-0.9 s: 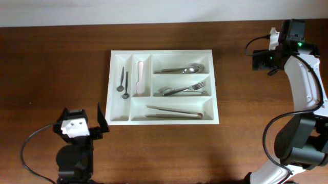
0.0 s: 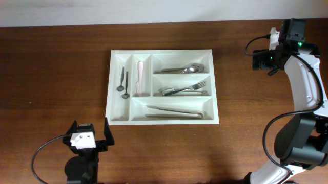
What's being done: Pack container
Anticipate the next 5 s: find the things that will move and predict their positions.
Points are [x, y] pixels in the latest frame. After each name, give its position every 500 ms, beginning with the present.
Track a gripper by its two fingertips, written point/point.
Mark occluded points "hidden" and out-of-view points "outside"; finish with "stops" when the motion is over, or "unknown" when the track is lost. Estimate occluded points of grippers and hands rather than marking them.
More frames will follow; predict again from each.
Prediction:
robot's right gripper: [256, 62]/[282, 62] [256, 62]/[282, 62] [256, 62]/[282, 62] [257, 61]/[283, 61] [239, 54]/[272, 47] [242, 95]/[276, 91] [232, 115]/[262, 112] [230, 118]/[258, 114] stops

